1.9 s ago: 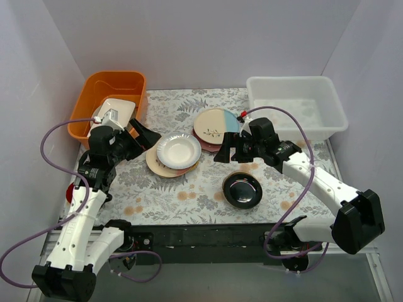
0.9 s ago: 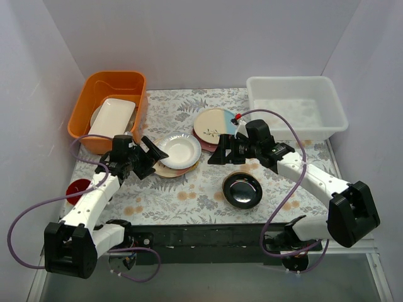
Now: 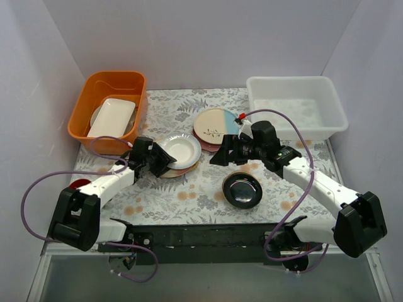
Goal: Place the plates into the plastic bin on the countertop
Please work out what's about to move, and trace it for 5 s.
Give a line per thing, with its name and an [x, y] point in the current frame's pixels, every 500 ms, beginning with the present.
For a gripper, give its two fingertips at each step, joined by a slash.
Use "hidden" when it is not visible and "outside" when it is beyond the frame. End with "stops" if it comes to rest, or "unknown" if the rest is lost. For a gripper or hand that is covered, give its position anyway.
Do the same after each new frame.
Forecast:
white fluted plate: [179, 150] [182, 150] [180, 154] [182, 155] [191, 155] [200, 155] [203, 158] [206, 161] [208, 165] [212, 158] [221, 136]
robot's left gripper: [168, 168]/[174, 160] [174, 160]/[174, 159] [170, 164]/[171, 163] [169, 165]/[171, 163] [180, 162]/[181, 161] [188, 164]/[189, 163] [190, 165]/[191, 165] [188, 166]/[195, 162] [183, 166]/[195, 159] [180, 163]/[193, 155] [181, 157]/[195, 150]
robot's right gripper: [210, 161]/[223, 159] [210, 161]/[223, 160] [211, 166]/[224, 165] [210, 166]/[222, 165] [209, 166]/[221, 164] [211, 164]/[223, 164] [216, 161]/[217, 161] [219, 163]/[219, 163] [221, 167]/[222, 167] [223, 166]/[223, 166] [234, 140]/[235, 140]

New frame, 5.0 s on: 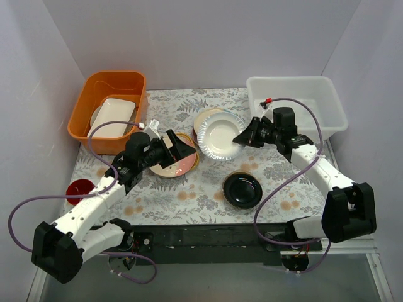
white fluted plate: [221, 136] [237, 120] [257, 95] [264, 92] [270, 95] [279, 99] [280, 100] [280, 102] [278, 107] [276, 109] [275, 110]
robot's left gripper: [181, 157]/[195, 150] [183, 158]/[197, 150] [184, 159]/[198, 151] [185, 159]/[199, 151] [183, 160]/[198, 153] [183, 160]/[198, 153] [183, 161]/[197, 154] [184, 162]/[198, 155] [184, 165]/[198, 158] stops
robot's right gripper: [234, 140]/[235, 140] [247, 119]/[247, 119] [270, 97]/[270, 97] [273, 99]/[274, 99] [280, 108]/[281, 108] [287, 108]/[287, 109] [288, 109]/[289, 110] [288, 113]/[289, 113] [286, 114]/[287, 115] [286, 116]/[286, 116] [285, 117]/[286, 119]

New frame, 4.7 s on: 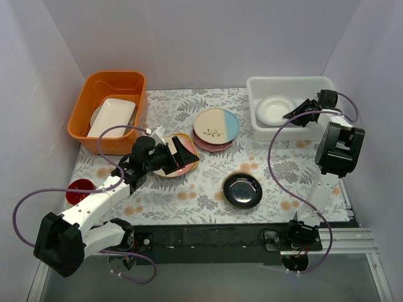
robot's left gripper: [185, 165]/[198, 158] [185, 166]/[198, 159] [185, 167]/[199, 160] [184, 167]/[198, 160] [180, 169]/[194, 161] [170, 171]/[186, 160] [166, 174]/[181, 161] [164, 183]/[180, 171] [163, 186]/[178, 173] [159, 183]/[171, 171] [162, 180]/[167, 174]
robot's right gripper: [285, 117]/[286, 119] [285, 114]/[288, 119] [283, 108]/[292, 121] [287, 104]/[297, 117] [289, 103]/[299, 116] [286, 100]/[297, 111] [249, 117]/[262, 123] [227, 142]/[241, 145] [215, 153]/[229, 155] [215, 156]/[229, 159] [215, 157]/[229, 160]

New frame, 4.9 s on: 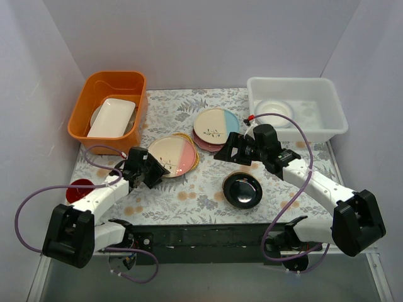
cream and pink plate: [172, 157] [179, 160] [184, 162] [183, 163] [183, 164] [186, 167] [187, 168] [191, 163] [193, 161] [193, 159] [194, 164]
robot's left gripper: [161, 180]/[168, 172] [165, 173]/[166, 173] [164, 176]/[164, 175] [164, 177]/[164, 176] [164, 178]/[165, 178] [167, 181]/[168, 180] [168, 181]/[168, 180] [171, 178]/[171, 177] [174, 177]/[175, 176] [174, 176]/[174, 175] [169, 177]/[181, 166]
robot's right gripper: [215, 157]/[229, 159] [215, 158]/[229, 161] [213, 160]/[226, 163] [207, 168]/[220, 171] [202, 166]/[212, 169] [199, 163]/[207, 167] [200, 164]/[206, 167] [201, 158]/[206, 160] [203, 160]/[204, 160] [203, 159]/[204, 159] [202, 164]/[203, 164]

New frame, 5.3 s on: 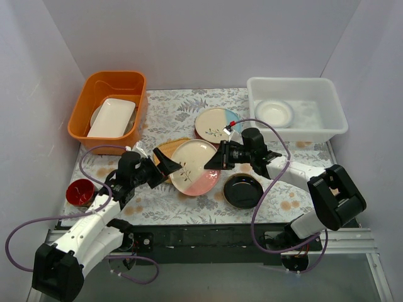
cream and pink plate: [195, 167] [198, 169] [206, 160] [222, 137] [244, 117] [270, 103] [273, 106] [280, 107] [282, 105] stops
robot's left gripper: [168, 176]/[181, 166] [165, 175]/[180, 165] [162, 170]/[178, 160] [168, 173]/[185, 163] [171, 172]/[188, 163] [175, 175]/[194, 166] [178, 174]/[196, 166] [180, 174]/[198, 165] stops
robot's right gripper: [204, 166]/[205, 167] [206, 169]/[208, 169] [213, 161]/[214, 162] [231, 132]/[232, 133] [252, 118]/[253, 119] [278, 106]/[279, 107] [281, 108]/[282, 110] [287, 111]/[287, 112] [288, 112]/[289, 114] [290, 108]/[290, 109] [289, 108]/[289, 109]

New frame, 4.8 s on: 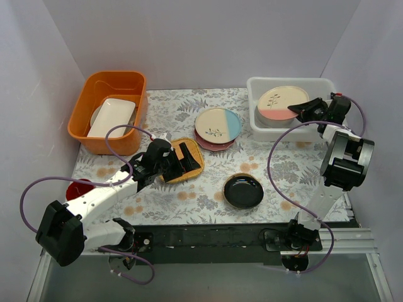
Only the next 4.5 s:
cream and pink plate: [283, 103] [280, 104] [278, 108] [279, 110] [280, 113] stops
robot's right gripper: [290, 107]/[290, 108] [286, 107]/[286, 109] [283, 107]/[284, 111] [284, 103]/[288, 114] [284, 109]/[292, 123] [286, 113]/[297, 126] [291, 111]/[306, 122] [297, 110]/[313, 120] [287, 101]/[305, 111] [270, 101]/[289, 108]

